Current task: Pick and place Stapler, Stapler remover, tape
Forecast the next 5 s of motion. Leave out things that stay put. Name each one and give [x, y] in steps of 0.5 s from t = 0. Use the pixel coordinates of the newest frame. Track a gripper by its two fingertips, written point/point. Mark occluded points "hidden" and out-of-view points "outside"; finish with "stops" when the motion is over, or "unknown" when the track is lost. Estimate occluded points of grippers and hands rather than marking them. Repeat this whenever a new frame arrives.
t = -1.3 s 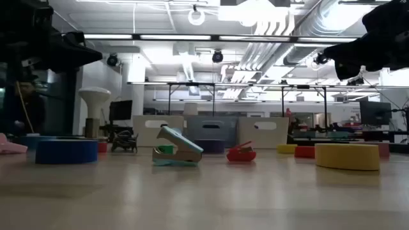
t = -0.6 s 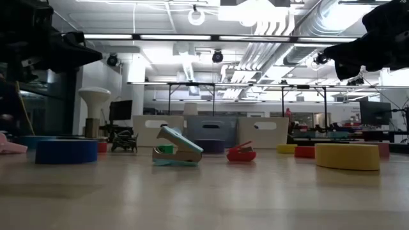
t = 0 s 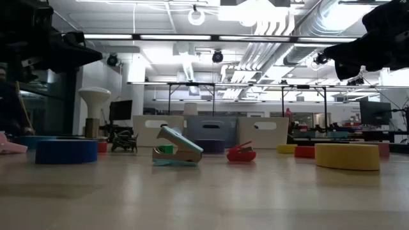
pink tape roll: [369, 149] [369, 149] [369, 149] [369, 149] [369, 149] [369, 149] [369, 149] [369, 149] [369, 149] [369, 149] [359, 139]
robot's right gripper: [325, 52]/[325, 52] [325, 52]/[325, 52] [325, 52]/[325, 52] [320, 53]/[320, 53] [314, 55]/[314, 55] [322, 68]/[322, 68] [344, 87]/[345, 89] [365, 114]/[375, 118] [362, 140]/[372, 139] [355, 156]/[364, 153] [359, 153]/[362, 152]

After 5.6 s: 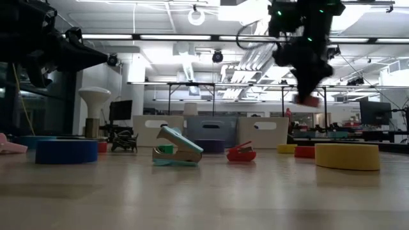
pink tape roll: [306, 100] [269, 86] [255, 111] hidden hidden hidden hidden hidden hidden hidden hidden
robot's right gripper: [301, 103]/[302, 104] [264, 86]/[265, 87] [254, 113]/[254, 113] [255, 134]/[255, 134] [257, 136]/[259, 136] [258, 134]/[263, 136] [250, 118]/[255, 120] [255, 103]/[259, 105] [254, 85]/[258, 87] [267, 94]/[270, 94] [310, 102]/[314, 103]

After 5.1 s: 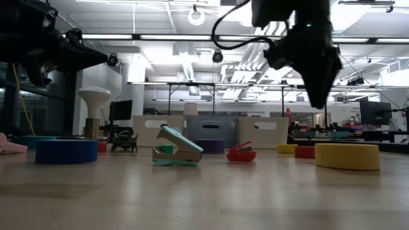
large yellow tape roll: [347, 157] [347, 157] [347, 157] [350, 155] [357, 152] [338, 128] [302, 99] [272, 78] [262, 87] [260, 106] [259, 123]
robot's right gripper: [318, 107]/[322, 109] [333, 120]/[337, 125] [347, 141]/[352, 145] [353, 156]/[357, 158] [356, 158]/[358, 159] [345, 141]/[345, 142] [303, 108]/[304, 109] [271, 80]/[272, 81] [262, 90]/[263, 90] [260, 108]/[260, 108] [259, 123]/[260, 123]

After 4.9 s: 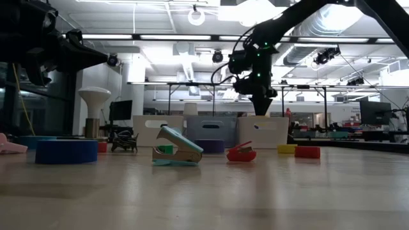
large yellow tape roll: [259, 121] [259, 132] hidden hidden hidden hidden hidden hidden hidden hidden hidden
robot's right gripper: [260, 121]/[260, 121] [259, 132]/[260, 132] [258, 132]/[259, 132] [257, 132]/[260, 132] [260, 133]/[263, 132] [259, 117]/[261, 117] [258, 97]/[260, 98] [238, 85]/[237, 87] [224, 102]/[221, 103] [215, 117]/[213, 117] [211, 130]/[208, 130]

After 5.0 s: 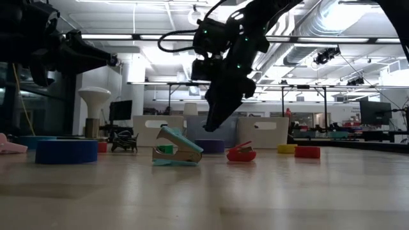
purple tape roll: [210, 146] [210, 147] [212, 140] [217, 121] [228, 109] [248, 104] [251, 119] hidden hidden hidden hidden
robot's right gripper: [211, 130]/[208, 130] [213, 150]/[210, 149] [214, 151]/[213, 150] [214, 142]/[214, 142] [226, 93]/[226, 93] [244, 102]/[245, 102] [247, 124]/[248, 124] [248, 133]/[249, 133] [248, 133]/[251, 133] [247, 128]/[252, 128] [247, 97]/[251, 98]

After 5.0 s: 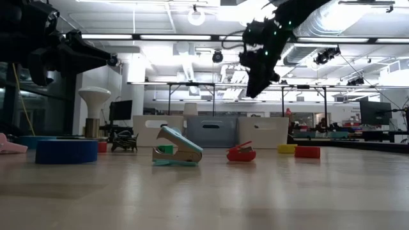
light blue tape roll: [35, 142] [35, 142] [35, 142] [35, 142] [35, 142] [35, 142] [35, 142] [34, 142] [33, 142] [54, 134] [108, 114]
robot's left gripper: [109, 59]/[105, 65] [109, 60]/[105, 65] [110, 51]/[108, 54] [98, 77]/[96, 79] [68, 100]/[63, 101] [41, 108]/[35, 109] [41, 128]/[36, 130] [46, 130]/[44, 132] [24, 150]/[24, 151] [24, 151]/[24, 151] [90, 132]/[90, 132]
robot's right gripper: [247, 97]/[251, 98] [258, 91]/[261, 93] [272, 77]/[273, 80] [274, 73]/[273, 75] [279, 79]/[277, 80] [285, 79]/[281, 81] [291, 82]/[284, 84] [294, 79]/[286, 82] [294, 76]/[286, 79] [294, 76]/[286, 80] [285, 76]/[279, 78]

